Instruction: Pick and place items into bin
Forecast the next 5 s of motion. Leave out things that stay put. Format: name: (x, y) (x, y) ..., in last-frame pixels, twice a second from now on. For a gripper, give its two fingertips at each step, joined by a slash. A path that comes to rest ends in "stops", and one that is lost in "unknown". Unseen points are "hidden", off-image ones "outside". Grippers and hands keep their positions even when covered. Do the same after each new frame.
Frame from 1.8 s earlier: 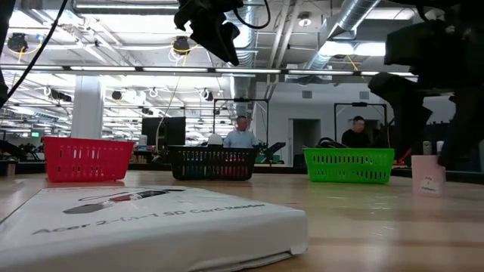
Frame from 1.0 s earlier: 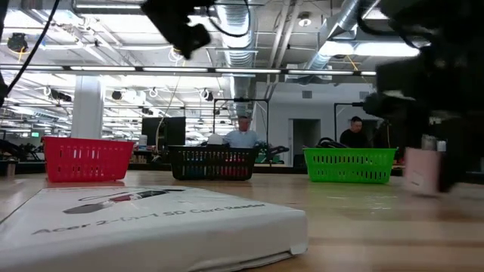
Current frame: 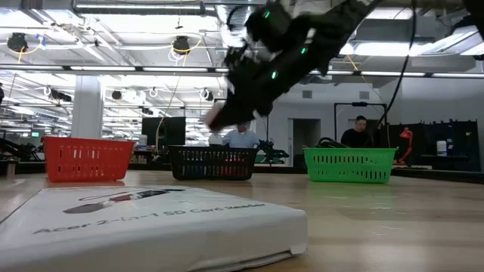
white and green Acer box: (140, 225) (140, 225) (140, 225) (140, 225) (140, 225) (140, 225) (142, 226) (153, 230) (260, 202) (226, 184) (226, 184)
robot's left gripper: outside outside outside outside (167, 54)/(145, 28) (168, 69)/(143, 47) (141, 140)/(140, 140) (134, 209)/(134, 209) (227, 198)/(227, 198) (216, 146)/(216, 146) (178, 148)/(178, 148)
robot's right gripper: (211, 123)/(215, 124) (201, 164)/(205, 161) (212, 130)/(219, 131) outside outside outside outside outside outside (292, 10)/(293, 20) (265, 116)/(265, 116)

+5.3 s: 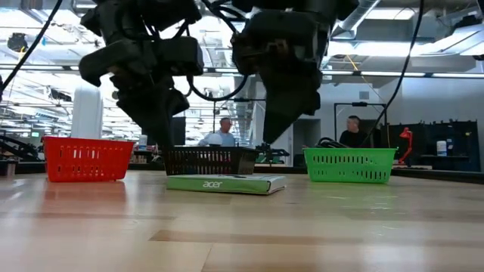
white and green Acer box: (226, 184) (226, 184) (228, 184) (230, 183) (234, 181) (238, 179) (241, 176) (229, 180) (220, 183) (218, 183) (213, 186)
robot's left gripper: (172, 151)/(171, 151) (173, 155)/(162, 157) (187, 176)/(171, 187) (191, 167)/(175, 180) (197, 165)/(180, 177) (213, 152)/(196, 165) (222, 142)/(208, 154) (196, 151)/(179, 166) (178, 158)/(163, 173) (156, 167)/(134, 180) (162, 158)/(142, 173)
robot's right gripper: (267, 140)/(267, 140) (277, 162)/(277, 162) (280, 178)/(280, 178) (281, 175)/(281, 175) (290, 185)/(290, 185) (294, 186)/(294, 186) (291, 185)/(291, 185) (282, 195)/(282, 195) (264, 188)/(264, 188) stops

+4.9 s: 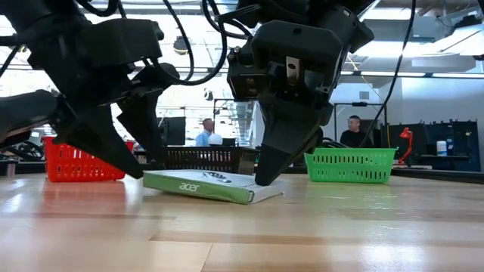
white and green Acer box: (214, 186) (208, 185) (205, 186) (213, 182) (223, 181) (229, 184) (224, 183) (221, 183) stops
robot's left gripper: (163, 163)/(143, 177) (156, 146)/(136, 162) (158, 146)/(135, 162) (173, 160)/(159, 182) (192, 150)/(181, 171) (172, 144)/(160, 159) (144, 61)/(139, 56) (146, 110)/(140, 98) (171, 131)/(166, 122) (159, 150)/(149, 136) (161, 183)/(156, 158)
robot's right gripper: (261, 187)/(261, 187) (261, 187)/(261, 187) (257, 186)/(257, 186) (257, 185)/(257, 185) (255, 183)/(255, 183) (254, 184)/(254, 184) (247, 191)/(247, 191) stops

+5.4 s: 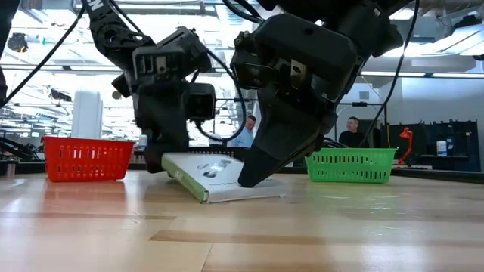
white and green Acer box: (219, 178) (218, 158) (212, 131) (177, 58) (114, 108) (89, 138) (88, 154) (88, 164) stops
robot's left gripper: (183, 175)/(183, 145) (201, 159)/(198, 125) (203, 146)/(203, 142) (171, 57)/(170, 53) (88, 100)/(88, 98) (81, 127)/(82, 120) (92, 118)/(95, 109) (108, 21)/(110, 9) outside (133, 10)/outside (129, 18)/(125, 7)
robot's right gripper: (246, 193)/(246, 193) (236, 186)/(236, 186) (219, 167)/(219, 167) (225, 25)/(225, 25) (262, 67)/(262, 67) (259, 72)/(259, 72) (259, 72)/(259, 72) (260, 70)/(260, 70) (318, 3)/(318, 3) (328, 21)/(328, 21) (358, 46)/(358, 46)

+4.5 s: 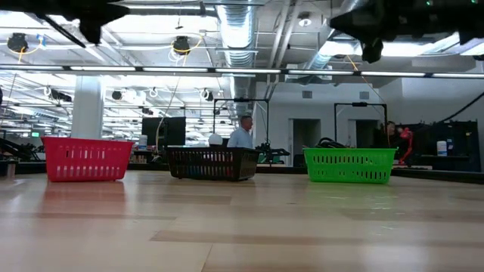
robot's left gripper: (133, 10)/outside (129, 18)/(125, 7) (135, 50)/(131, 40) (134, 80)/(130, 72) stops
robot's right gripper: (328, 21)/(328, 21) (358, 46)/(358, 46) (361, 55)/(361, 55) (363, 89)/(363, 89) (365, 98)/(365, 98) stops

